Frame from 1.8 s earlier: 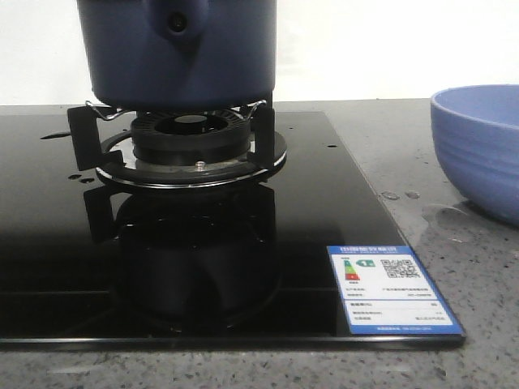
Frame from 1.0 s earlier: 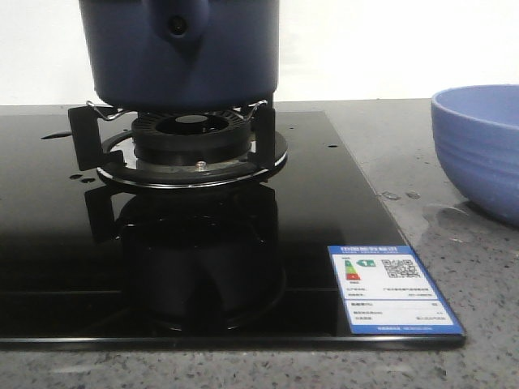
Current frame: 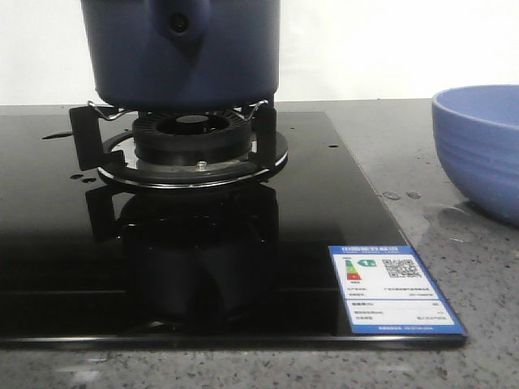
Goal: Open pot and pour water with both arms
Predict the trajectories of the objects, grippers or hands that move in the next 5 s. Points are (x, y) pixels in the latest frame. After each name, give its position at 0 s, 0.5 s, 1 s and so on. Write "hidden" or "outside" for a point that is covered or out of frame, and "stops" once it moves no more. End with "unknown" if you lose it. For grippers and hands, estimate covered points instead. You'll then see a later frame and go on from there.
light blue bowl: (482, 148) (482, 148) (482, 148) (482, 148) (482, 148) (480, 97) hidden hidden hidden hidden hidden

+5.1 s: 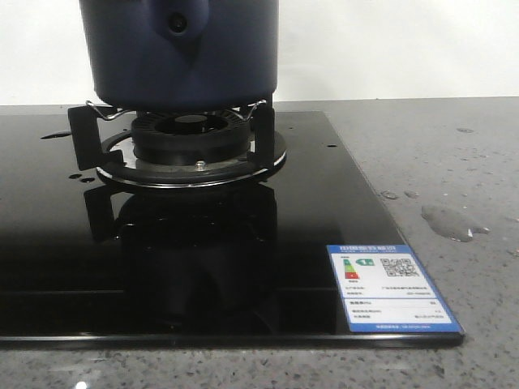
light blue bowl: hidden hidden hidden hidden hidden hidden (492, 75) (488, 130) (487, 141) stops

